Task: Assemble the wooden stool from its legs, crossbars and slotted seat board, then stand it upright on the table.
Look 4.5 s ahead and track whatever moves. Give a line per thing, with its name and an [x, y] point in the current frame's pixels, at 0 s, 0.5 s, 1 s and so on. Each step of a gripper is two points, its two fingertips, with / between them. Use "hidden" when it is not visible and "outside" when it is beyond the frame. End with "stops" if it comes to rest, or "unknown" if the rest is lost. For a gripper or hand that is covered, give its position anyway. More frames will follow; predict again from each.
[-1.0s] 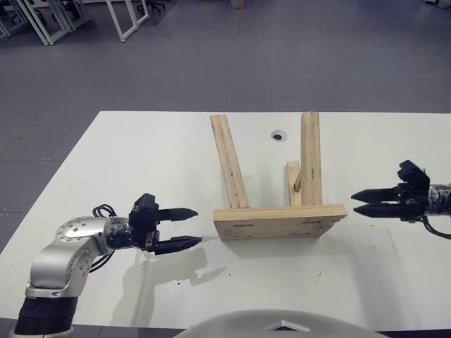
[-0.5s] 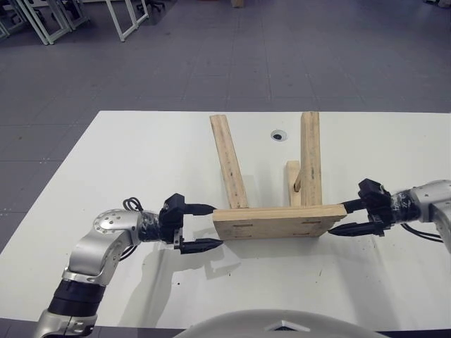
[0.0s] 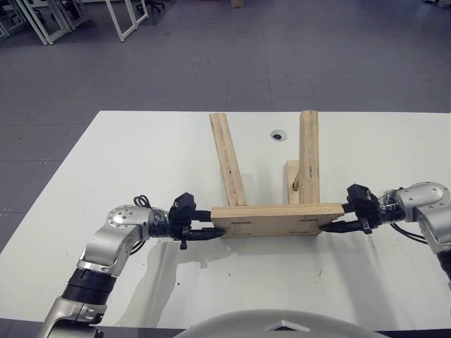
wooden stool: [272, 187] [266, 182] [261, 178] [263, 166] [266, 154] [268, 144] [267, 144] stops
left gripper: [224, 217]/[227, 232] [217, 207]/[219, 218] [216, 187]/[219, 186] [206, 162]/[204, 150] [196, 136]/[188, 114] [187, 97]/[186, 74] [184, 51]/[217, 53] [185, 77]/[224, 81] [123, 83]/[173, 87] [156, 168]/[179, 171]
right gripper: [324, 211]/[319, 228] [323, 203]/[321, 215] [334, 180]/[336, 188] [335, 160]/[338, 160] [336, 140]/[340, 132] [335, 102]/[336, 92] [326, 47]/[313, 48] [307, 68]/[291, 73] [377, 93]/[354, 95] [364, 168]/[336, 171]

